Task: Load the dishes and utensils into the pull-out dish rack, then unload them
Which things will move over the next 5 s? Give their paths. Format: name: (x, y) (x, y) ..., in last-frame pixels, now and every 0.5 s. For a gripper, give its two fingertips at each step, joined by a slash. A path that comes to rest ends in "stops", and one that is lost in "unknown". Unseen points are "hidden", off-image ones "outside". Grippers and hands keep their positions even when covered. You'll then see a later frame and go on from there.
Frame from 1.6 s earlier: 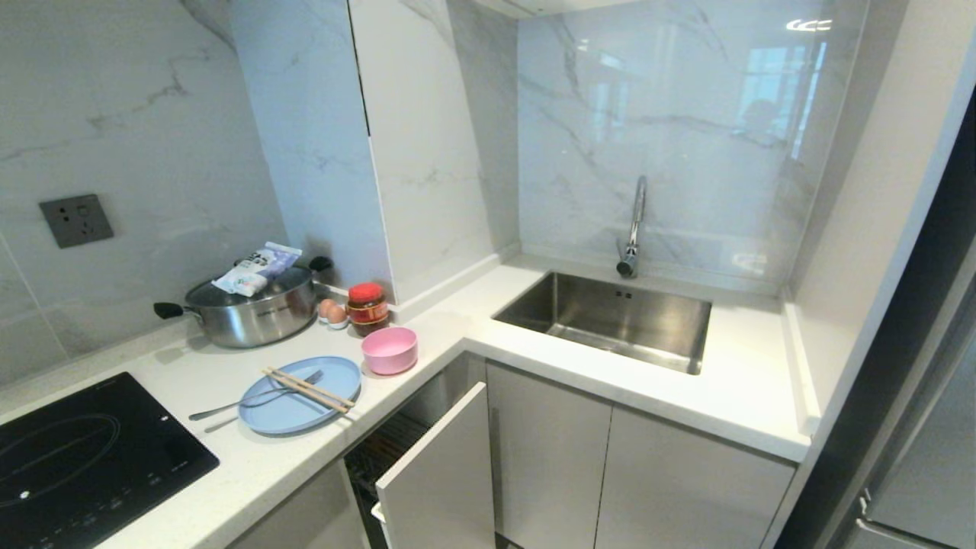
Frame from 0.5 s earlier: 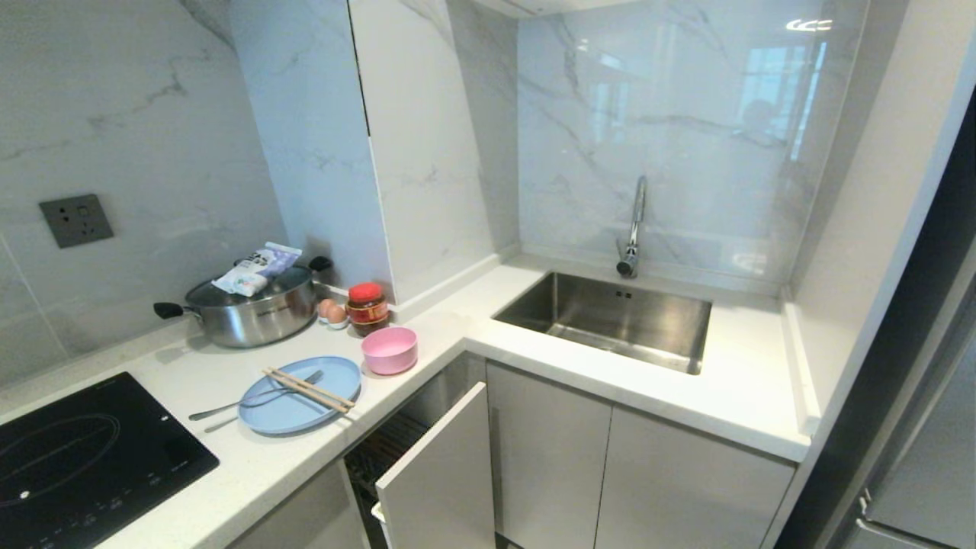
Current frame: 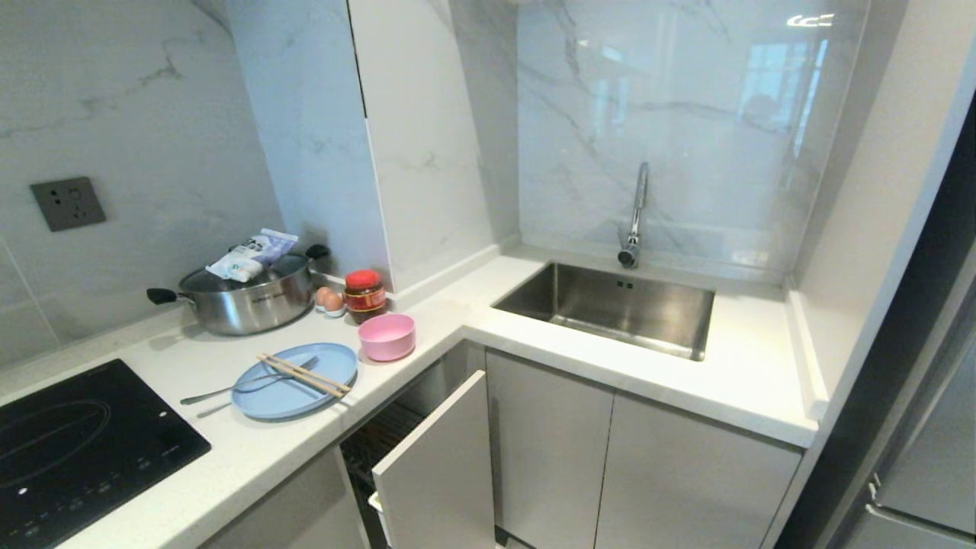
pull-out dish rack drawer: (425, 473) (421, 458) (417, 443) (413, 429) stops
pair of wooden chopsticks: (303, 375) (294, 344) (285, 313) (276, 284) stops
robot's left gripper: outside outside outside outside outside outside outside outside (66, 79)/(68, 79) (307, 224)/(308, 224) (361, 278)/(362, 279)

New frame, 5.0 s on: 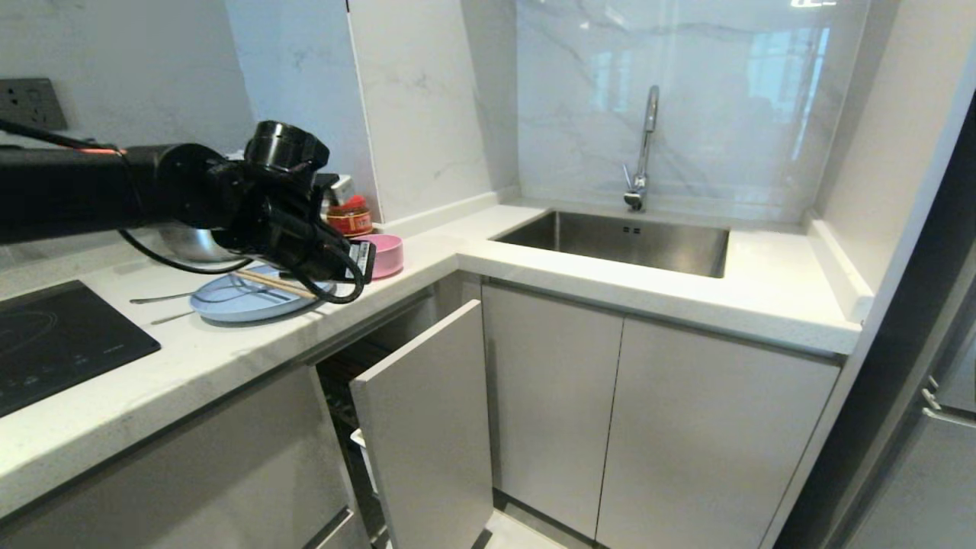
pull-out dish rack drawer: (413, 429) (413, 429) (413, 429) (416, 430) (431, 436) (447, 444) (464, 450) (479, 457) (488, 460) stops
robot's left gripper: (361, 278)/(362, 279) (382, 312)/(383, 313) (397, 333)/(398, 333) (409, 346)/(410, 346) (431, 358)/(432, 358) (456, 373)/(456, 374) (484, 397)/(485, 397) (514, 414)/(516, 414) (537, 432)/(538, 432) (544, 441)/(545, 441) (536, 435)/(537, 435)

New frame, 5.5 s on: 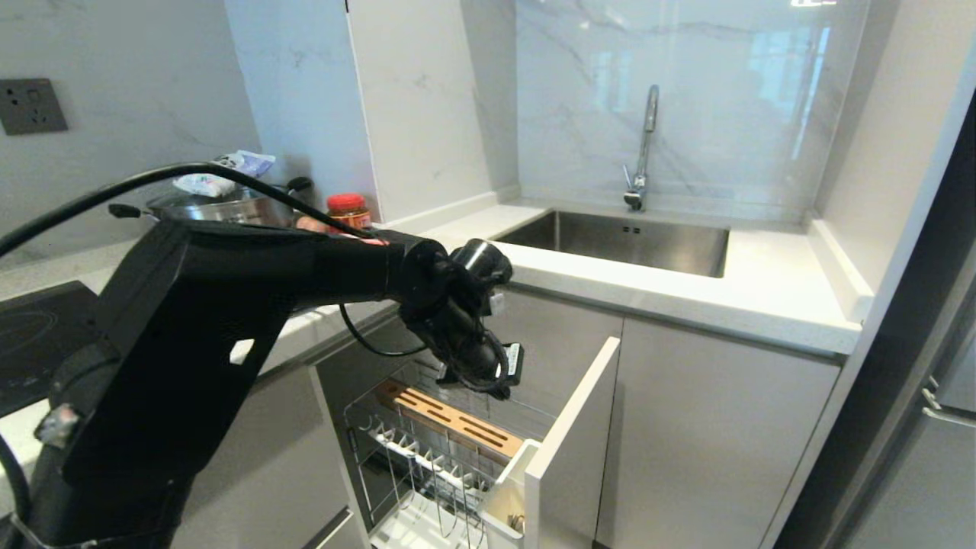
pull-out dish rack drawer: (493, 462) (493, 462) (493, 462) (493, 462) (493, 462) (493, 462) (493, 462) (493, 462) (492, 459) (489, 451) (484, 441)
pair of wooden chopsticks: (276, 284) (276, 284) (276, 284) (276, 284) (276, 284) (276, 284) (276, 284) (276, 284) (273, 281) (254, 270) (215, 252)
robot's left gripper: (503, 396)/(504, 396) (451, 300)/(452, 300) (293, 161)/(294, 160) outside outside outside outside stops

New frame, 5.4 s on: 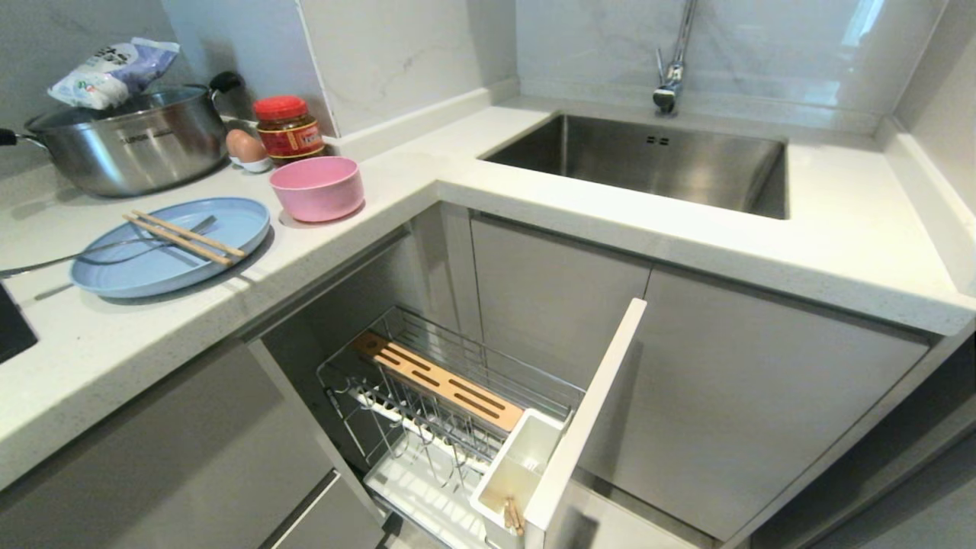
pair of wooden chopsticks: (185, 238) (125, 220) (64, 209) stops
robot's left gripper: outside outside outside outside outside outside outside outside outside outside/(63, 161) outside/(109, 170)

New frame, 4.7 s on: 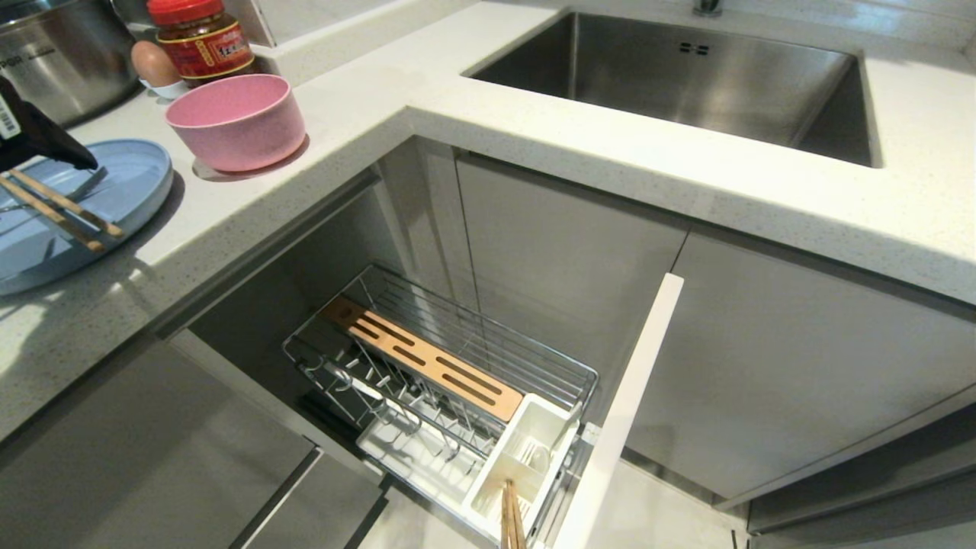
pair of wooden chopsticks: (58, 207) (58, 207) (58, 207) (58, 207) (58, 207) (61, 207) (72, 207) (60, 191) (14, 158) hidden (66, 128)
robot's left gripper: outside/(83, 164) outside/(123, 174) (6, 234)/(148, 186) (9, 235)/(153, 187) (17, 237)/(160, 189) (17, 235)/(159, 188) (69, 218)/(114, 203) (83, 211)/(93, 208) (29, 176)/(40, 172) outside (44, 124)/(51, 117)

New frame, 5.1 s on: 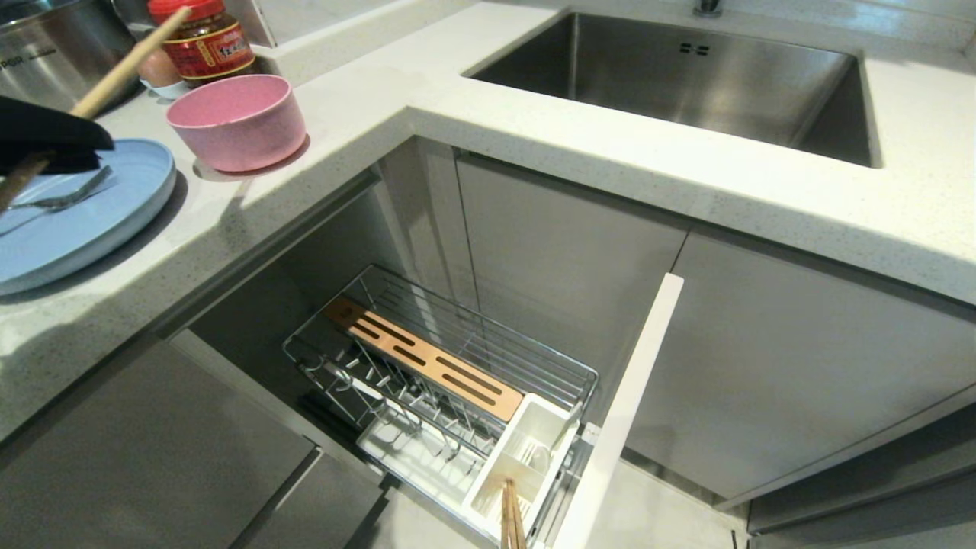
pair of wooden chopsticks: (66, 128) (202, 295) (264, 422) (272, 486) (281, 547) (308, 547) (346, 547) (379, 532) (400, 521) (421, 510) (444, 503)
robot's left gripper: (79, 148)/(86, 142) (238, 301)/(243, 301) (283, 429)/(288, 435) (301, 526)/(303, 535) outside outside outside (383, 532)/(386, 540) (406, 514)/(409, 521) (419, 514)/(421, 521) (442, 505)/(444, 512)

